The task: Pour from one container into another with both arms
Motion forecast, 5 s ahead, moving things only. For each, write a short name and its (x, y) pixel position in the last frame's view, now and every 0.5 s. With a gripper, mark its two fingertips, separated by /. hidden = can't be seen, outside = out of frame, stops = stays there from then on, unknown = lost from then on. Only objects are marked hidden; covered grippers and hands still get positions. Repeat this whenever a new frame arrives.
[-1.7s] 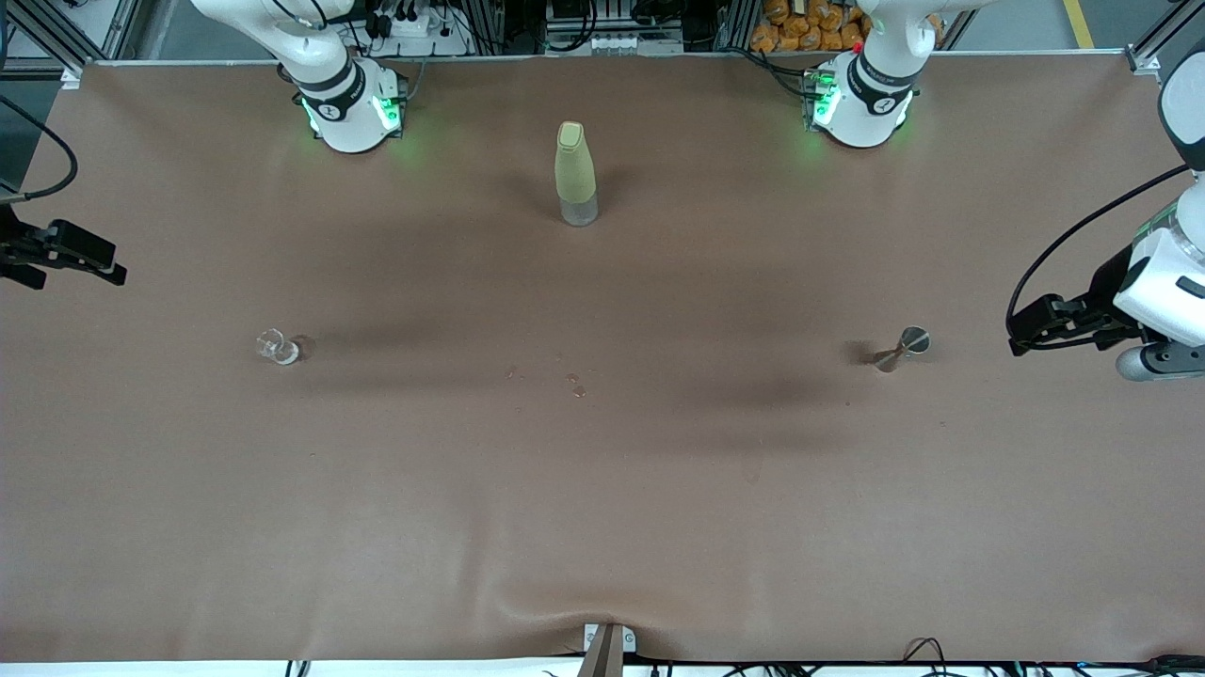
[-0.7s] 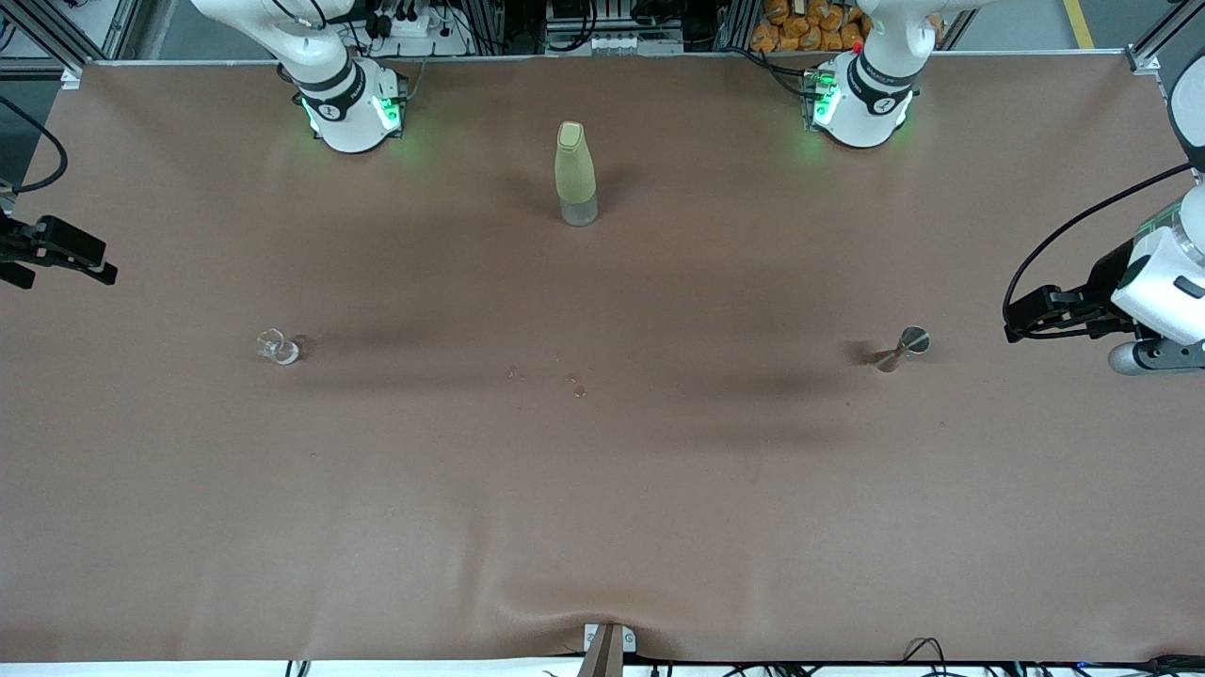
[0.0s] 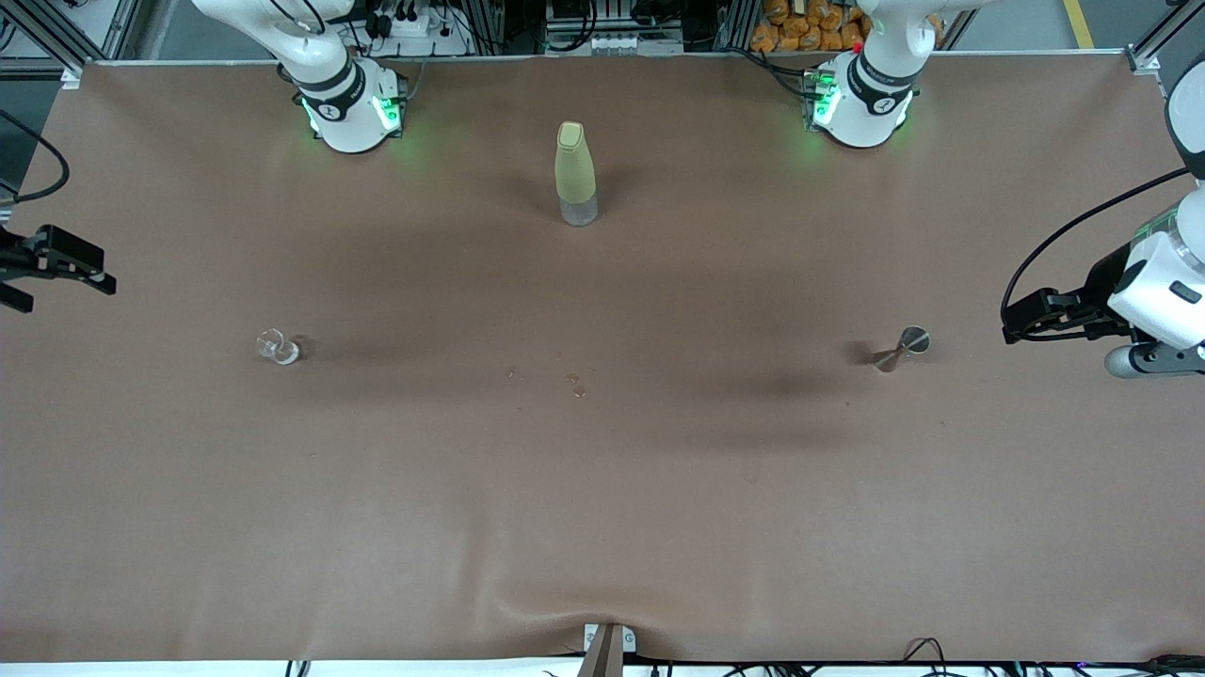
robot's left gripper: (1009, 338)/(1083, 333) (1009, 338)/(1083, 334) (1009, 338)/(1083, 334) (1009, 338)/(1083, 334) (1009, 338)/(1083, 334) (1050, 329)/(1124, 340) (1059, 323)/(1114, 353) (1022, 320)/(1047, 370) (990, 308)/(997, 365) (971, 313)/(973, 367) (953, 316)/(955, 368)
robot's right gripper: (35, 305)/(112, 289) (34, 323)/(98, 287) (56, 332)/(99, 284) (85, 350)/(115, 297) (122, 365)/(143, 311) (173, 369)/(187, 316) (214, 373)/(225, 324) (244, 369)/(252, 321) (264, 372)/(272, 325) (276, 374)/(283, 327) (282, 370)/(287, 331)

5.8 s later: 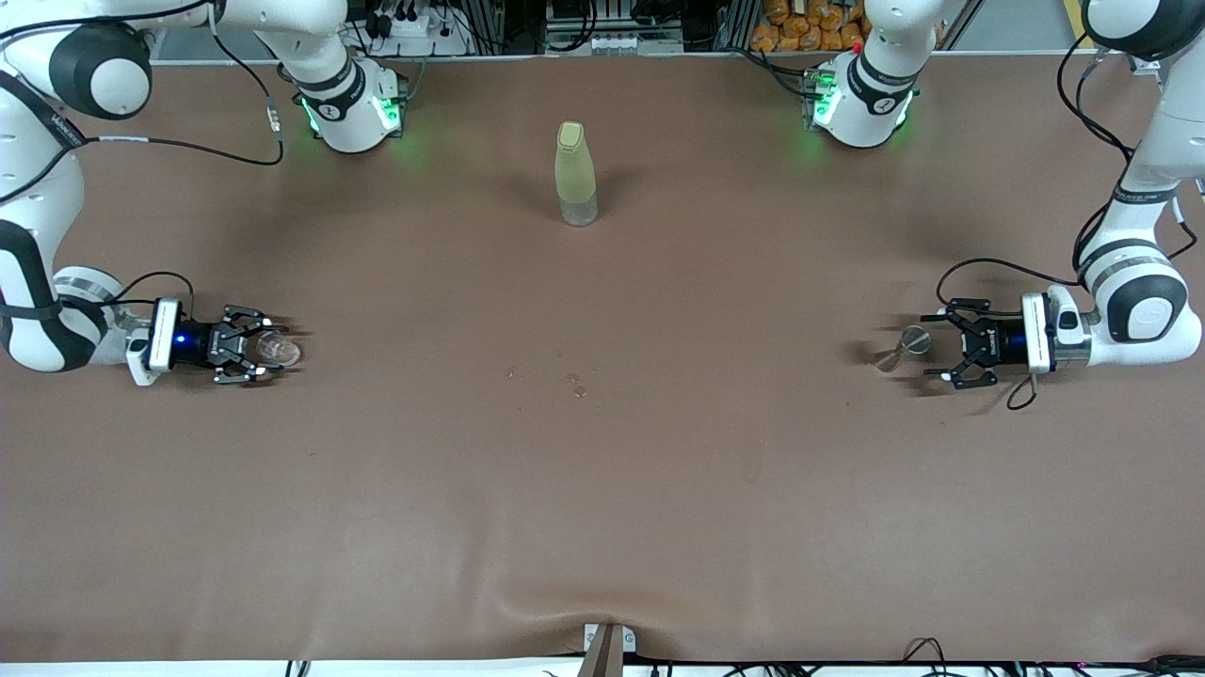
small clear glass: (279, 348) (279, 348) (279, 348) (280, 348) (277, 370) (318, 408) (351, 425) (365, 432) (425, 443) (475, 420) (521, 383)
metal jigger: (902, 350) (902, 350) (902, 350) (902, 350) (902, 350) (902, 350) (902, 351) (906, 361) (895, 370) (830, 376) (743, 382)
robot's left gripper: (921, 321)/(925, 371) (907, 327)/(911, 373) (901, 333)/(905, 372) (896, 334)/(901, 372) (894, 335)/(899, 370) (894, 341)/(898, 370) (890, 348)/(892, 366) (893, 358)/(895, 369) (895, 368)/(897, 380) (820, 388)/(822, 400) (727, 391)/(728, 403)
robot's right gripper: (280, 365)/(285, 330) (278, 366)/(283, 330) (281, 364)/(286, 332) (283, 361)/(286, 336) (280, 384)/(282, 356) (326, 424)/(329, 393) (363, 443)/(367, 411) (376, 450)/(380, 417) (437, 460)/(442, 426) (500, 454)/(507, 420) (527, 411)/(536, 377)

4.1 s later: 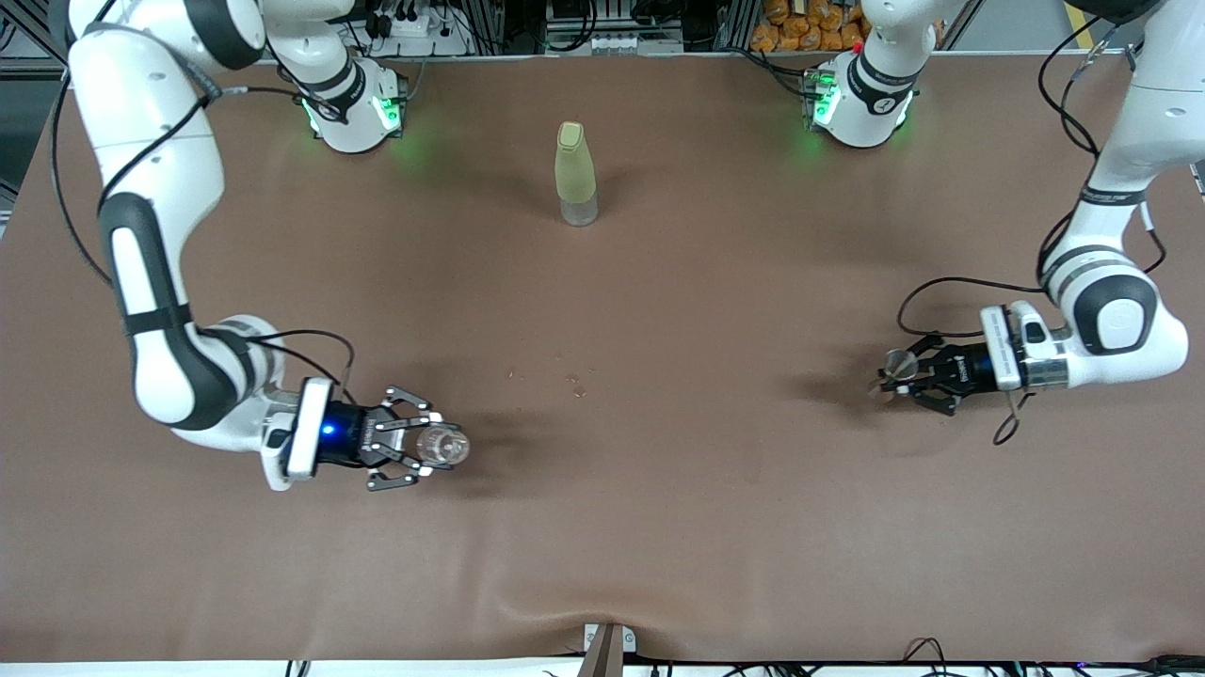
small clear glass: (442, 446) (488, 409) (534, 372) (574, 348) (599, 336) (614, 329) (617, 331) (627, 336) (633, 351) (637, 349) (642, 345)
metal jigger: (892, 372) (805, 378) (717, 384) (644, 379) (619, 379) (625, 387) (634, 387) stops
robot's left gripper: (879, 376)/(881, 387) (795, 390)/(797, 402) (704, 392)/(705, 404) (628, 380)/(628, 392) (616, 390)/(617, 401) (617, 395)/(619, 406) (626, 395)/(628, 406) stops
robot's right gripper: (454, 465)/(460, 431) (507, 442)/(514, 408) (539, 400)/(550, 366) (596, 362)/(609, 330) (599, 362)/(614, 332) (621, 348)/(637, 319) (624, 349)/(640, 321) (634, 356)/(650, 328) (640, 369)/(656, 341) stops

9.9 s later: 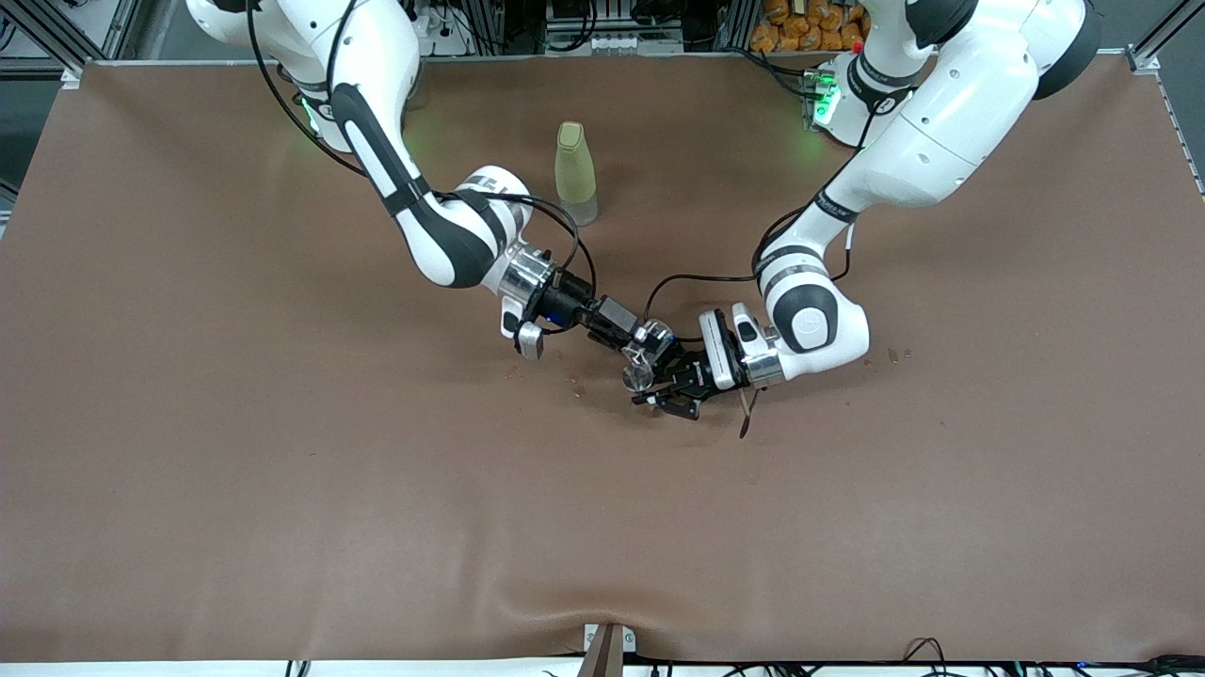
small clear glass: (650, 344) (650, 344) (650, 344) (650, 345) (647, 349) (617, 368) (532, 411) (423, 403) (339, 373) (317, 363) (290, 355)
metal jigger: (638, 384) (637, 384) (637, 384) (636, 384) (639, 385) (656, 389) (699, 395) (774, 396) (850, 385) (893, 375) (911, 370)
robot's left gripper: (630, 390)/(632, 401) (629, 389)/(631, 400) (629, 389)/(631, 400) (629, 389)/(631, 400) (629, 389)/(631, 400) (640, 397)/(642, 408) (690, 403)/(694, 415) (763, 400)/(767, 412) (837, 386)/(841, 398) (882, 377)/(887, 388) (898, 370)/(902, 381)
robot's right gripper: (657, 356)/(662, 349) (658, 356)/(662, 350) (659, 355)/(663, 351) (659, 355)/(662, 352) (659, 357)/(662, 353) (635, 379)/(644, 367) (539, 431)/(550, 411) (433, 415)/(436, 390) (346, 381)/(345, 353) (333, 378)/(333, 351) (300, 370)/(302, 344)

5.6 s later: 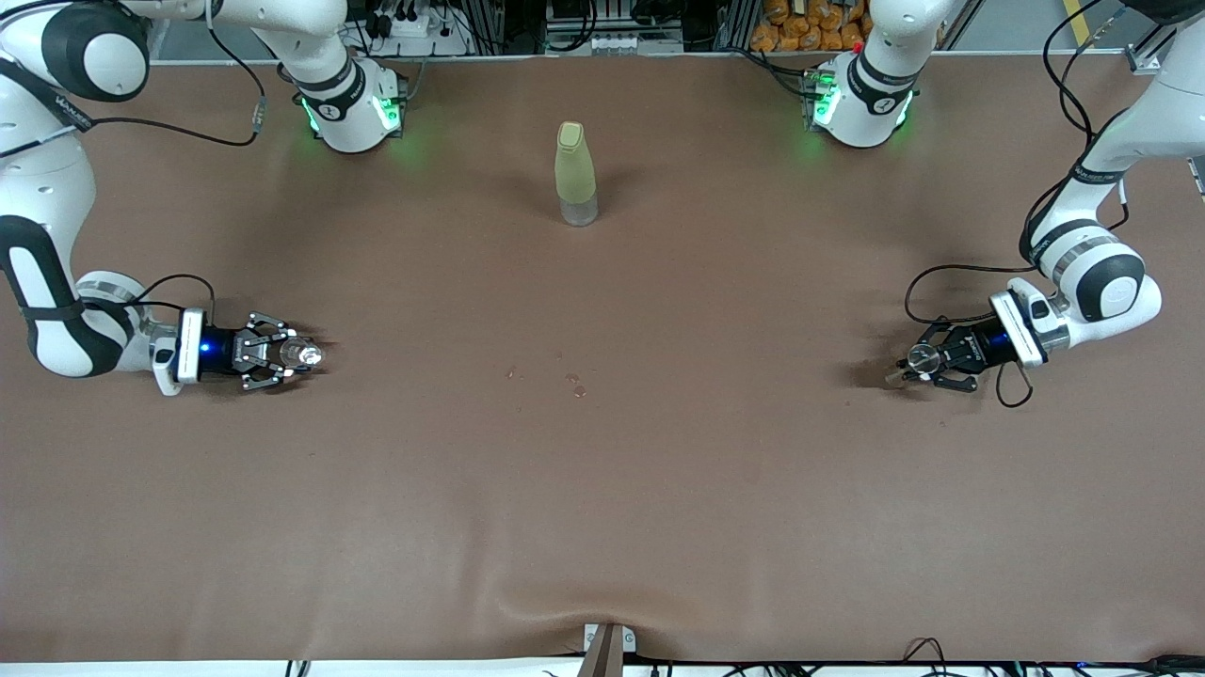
robot's left gripper: (899, 367)/(904, 378) (901, 364)/(906, 375) (900, 364)/(905, 375) (900, 357)/(912, 383) (904, 343)/(920, 385) (960, 330)/(972, 382) (1042, 325)/(1060, 379) (1071, 330)/(1118, 374) (1053, 344)/(1115, 372) (1064, 353)/(1130, 365) (1077, 363)/(1143, 360)
robot's right gripper: (308, 366)/(310, 341) (304, 369)/(307, 329) (301, 372)/(303, 324) (303, 369)/(300, 320) (277, 385)/(269, 336) (235, 392)/(232, 345) (211, 379)/(229, 340) (160, 346)/(214, 317) (80, 281)/(150, 272) (19, 236)/(96, 241) (20, 252)/(97, 256)

